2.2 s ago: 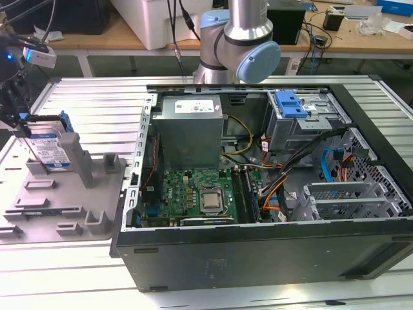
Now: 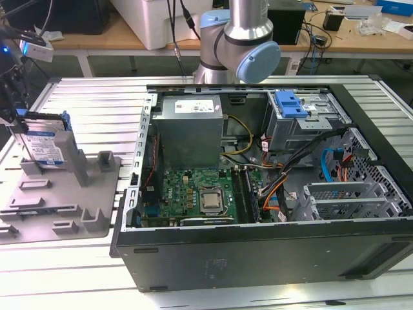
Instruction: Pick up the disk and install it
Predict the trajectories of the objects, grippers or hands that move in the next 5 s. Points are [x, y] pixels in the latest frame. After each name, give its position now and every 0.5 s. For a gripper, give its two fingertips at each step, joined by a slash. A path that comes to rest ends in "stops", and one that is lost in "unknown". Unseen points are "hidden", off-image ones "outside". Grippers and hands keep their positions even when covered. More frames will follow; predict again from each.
gripper: [28, 125]/[22, 135] [27, 124]/[21, 133] [27, 124]/[21, 133] [27, 122]/[21, 134] [27, 122]/[20, 134] [25, 120]/[18, 132] [22, 118]/[15, 130] stops

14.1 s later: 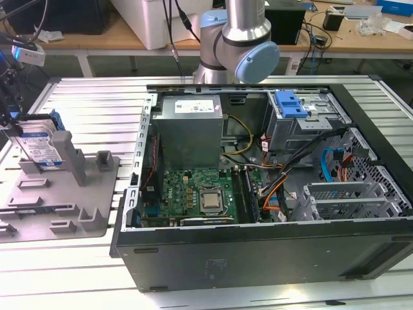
hard disk in blue caddy: [43, 143] [43, 143] [42, 142] [41, 141] [41, 140] [38, 135] [35, 131] [32, 126] [29, 120] [25, 111] [20, 100]
gripper: [21, 128]/[16, 137] [22, 128]/[16, 137] [22, 128]/[17, 138] [21, 127]/[16, 136] [18, 124]/[13, 133] [16, 121]/[10, 130] [13, 115]/[7, 124] [10, 109]/[4, 118] [6, 102]/outside [2, 95]/outside outside

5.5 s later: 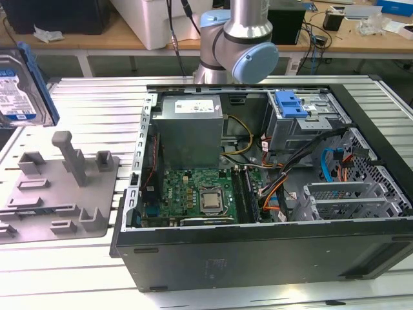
hard disk in blue caddy: [14, 87] [10, 75] [6, 65] [4, 59] [4, 57] [9, 56] [18, 56] [31, 56] [48, 56] [69, 56] [81, 56]
gripper: outside outside outside outside outside outside outside outside [18, 32]/[10, 38] [42, 32]/[35, 39] [59, 32]/[54, 39]

